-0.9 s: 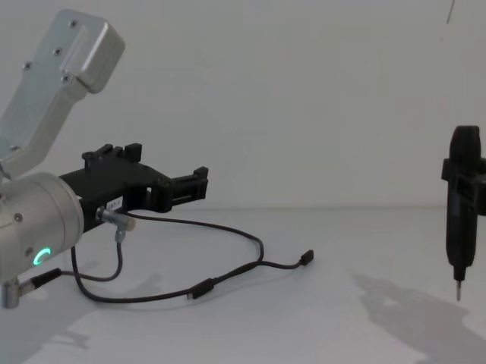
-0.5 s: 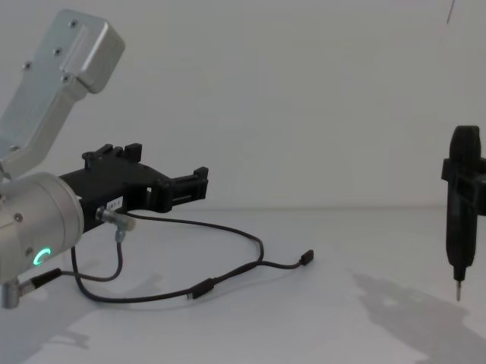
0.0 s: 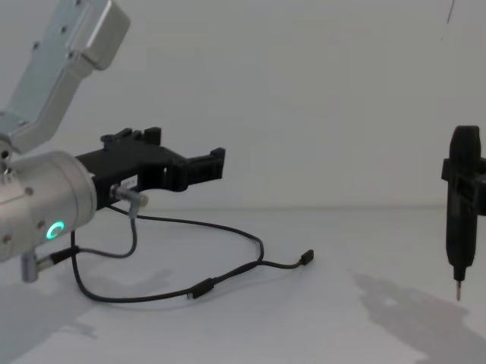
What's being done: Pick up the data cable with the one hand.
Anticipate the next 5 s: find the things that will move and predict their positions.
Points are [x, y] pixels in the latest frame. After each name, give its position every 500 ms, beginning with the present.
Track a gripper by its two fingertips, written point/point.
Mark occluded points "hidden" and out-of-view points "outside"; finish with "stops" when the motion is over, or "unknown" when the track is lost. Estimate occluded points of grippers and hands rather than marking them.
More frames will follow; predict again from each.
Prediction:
black data cable: [188, 259] [188, 259] [188, 259] [188, 259] [188, 259] [188, 259] [188, 259] [188, 259] [193, 262] [198, 258] [205, 256]
left gripper: [153, 136]/[219, 160] [196, 150]/[255, 170] [223, 175]/[276, 195] [233, 201]/[283, 224] [234, 221]/[286, 246] [231, 240]/[283, 266] [230, 251]/[277, 276] [240, 260]/[270, 277] [251, 268]/[262, 276] [255, 252]/[262, 257] [264, 229]/[270, 233]

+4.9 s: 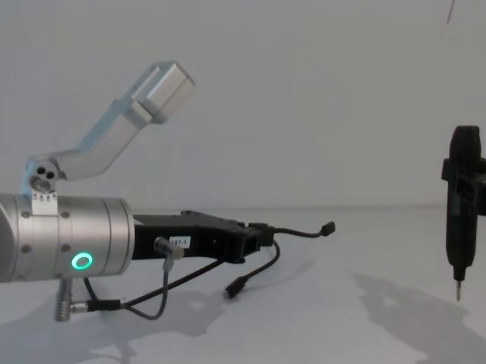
black test pen: [462, 206] [462, 206] [435, 177] [414, 151] [405, 135] [400, 130] [391, 131] [384, 129] [377, 126] [372, 133] [370, 136]
left gripper: [262, 231]/[269, 236] [270, 218]/[277, 222] [272, 213]/[279, 218] [273, 211]/[279, 215] stops
right gripper: [448, 170]/[478, 168] [448, 170]/[478, 168] [423, 141]/[454, 141] [404, 116]/[435, 118] [397, 101]/[427, 103] [393, 96]/[423, 99] [385, 96]/[415, 99] [379, 93]/[408, 97] [373, 89]/[402, 94] [366, 99]/[395, 103] [364, 103]/[392, 106]

